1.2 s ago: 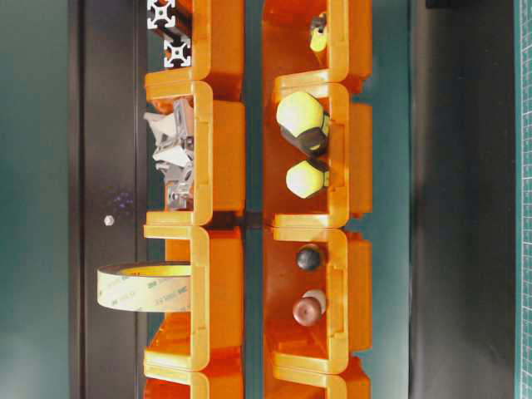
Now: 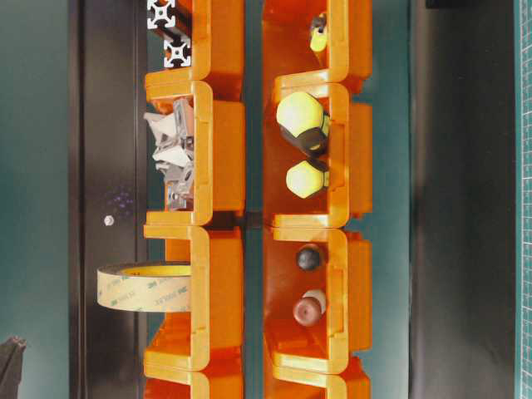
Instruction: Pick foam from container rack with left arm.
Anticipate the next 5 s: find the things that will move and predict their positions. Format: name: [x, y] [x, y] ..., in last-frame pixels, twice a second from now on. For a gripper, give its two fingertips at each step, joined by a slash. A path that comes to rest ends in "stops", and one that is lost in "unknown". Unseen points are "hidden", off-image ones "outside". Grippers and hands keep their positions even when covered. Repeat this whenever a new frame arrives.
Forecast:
roll of foam tape: [156, 288] [156, 288] [156, 288] [156, 288] [142, 293] [22, 266] [154, 309] [417, 322] hidden hidden hidden
black robot gripper: [0, 312]/[20, 341] [3, 305]/[84, 340] [61, 275]/[136, 308] [85, 237]/[147, 280] [101, 237]/[125, 251] [2, 225]/[2, 245] [139, 295]/[151, 287] [516, 379]/[499, 353] [498, 379]/[469, 350] [474, 378]/[433, 345] [284, 354]/[283, 337]

